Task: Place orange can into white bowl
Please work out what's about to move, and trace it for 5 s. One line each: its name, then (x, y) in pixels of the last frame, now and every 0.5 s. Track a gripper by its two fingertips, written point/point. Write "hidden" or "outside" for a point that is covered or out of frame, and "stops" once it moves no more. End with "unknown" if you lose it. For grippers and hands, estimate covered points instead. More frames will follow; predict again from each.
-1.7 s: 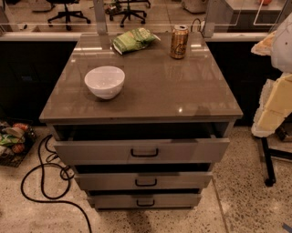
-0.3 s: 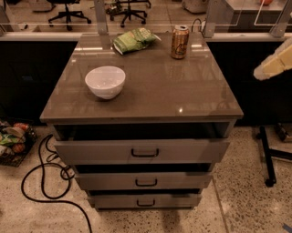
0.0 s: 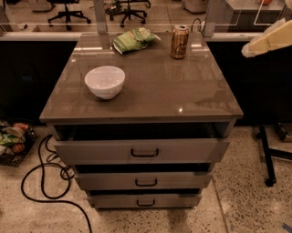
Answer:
robot gripper: (245, 51)/(259, 40) (228, 41)/(239, 31) (219, 36)/(228, 28) (213, 34)/(221, 27) (207, 33)/(214, 26) (197, 34)/(203, 27) (182, 36)/(189, 29) (172, 38)/(178, 30) (168, 41)/(174, 32) (165, 41)/(170, 33) (167, 38)/(171, 32)

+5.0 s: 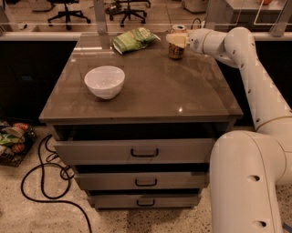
orange can: (177, 42) (176, 42) (175, 42) (175, 39) (177, 29) (178, 22) (175, 18) (167, 19) (149, 27) (131, 36) (124, 40)
robot gripper: (167, 38)/(171, 32) (167, 38)/(170, 32) (167, 38)/(169, 32) (166, 35)/(169, 29) (168, 26)/(171, 20) (167, 18)/(170, 12) (163, 14)/(167, 7) (154, 16)/(158, 8) (136, 25)/(140, 17) (118, 34)/(122, 25) (111, 38)/(115, 29)

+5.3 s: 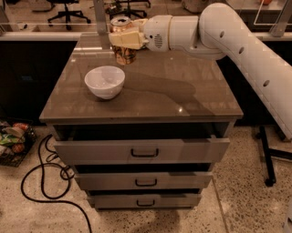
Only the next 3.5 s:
orange can: (123, 40) (115, 47) (107, 54) (104, 62) (106, 69) (104, 70) (103, 71) (101, 71)
robot gripper: (110, 39)/(114, 30) (102, 45)/(106, 36) (94, 53)/(98, 43) (90, 61)/(94, 52) (93, 69)/(96, 59) (91, 69)/(94, 59) (89, 69)/(92, 60) (86, 70)/(92, 56)

